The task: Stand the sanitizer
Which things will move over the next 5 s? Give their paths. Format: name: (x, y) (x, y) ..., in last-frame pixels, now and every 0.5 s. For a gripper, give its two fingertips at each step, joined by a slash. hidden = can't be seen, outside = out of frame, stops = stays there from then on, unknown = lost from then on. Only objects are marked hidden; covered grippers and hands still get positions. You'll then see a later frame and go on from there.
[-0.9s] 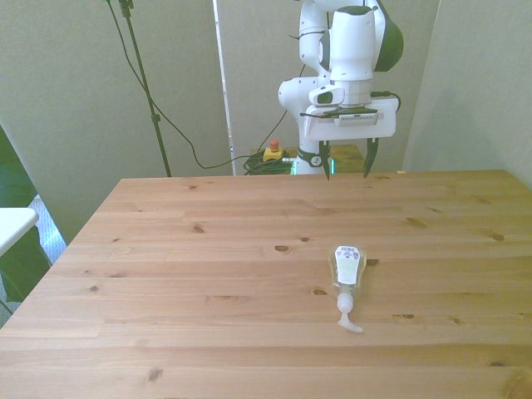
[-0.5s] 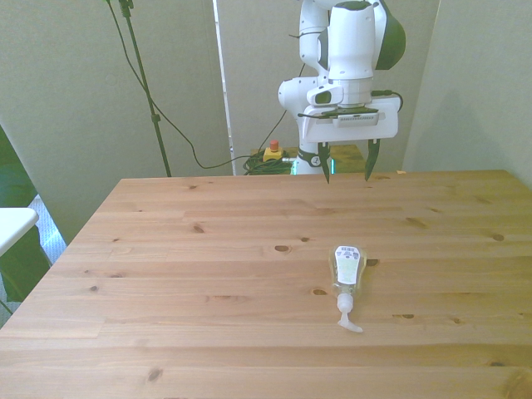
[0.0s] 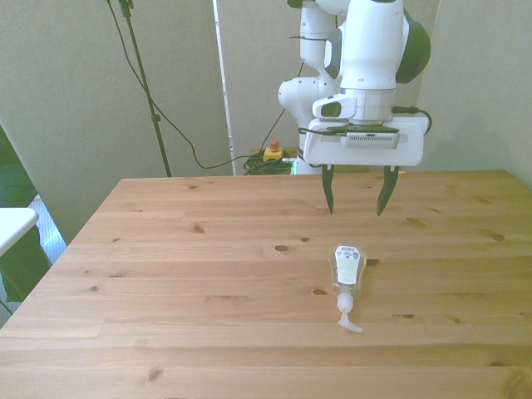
clear sanitizer pump bottle: (347, 278) (347, 278) (347, 278) (347, 278) (347, 278) (344, 279) (358, 291) (366, 287) (367, 289) (367, 290) (368, 283)
robot gripper: (331, 214)/(378, 216) (325, 270)/(378, 274) (322, 305)/(375, 311) (319, 322)/(370, 328) (320, 322)/(356, 326) (328, 322)/(346, 322) (338, 329)/(351, 330) (347, 303)/(359, 305) (354, 275)/(365, 278) (359, 258)/(370, 262) (357, 251)/(371, 256)

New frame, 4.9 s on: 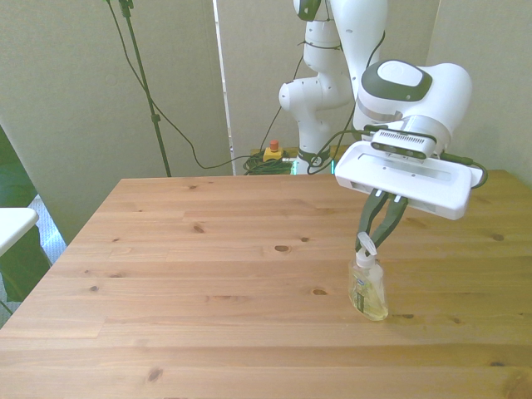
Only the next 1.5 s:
robot gripper: (357, 252)/(367, 256) (359, 246)/(384, 258) (357, 233)/(406, 247) (364, 225)/(415, 234)

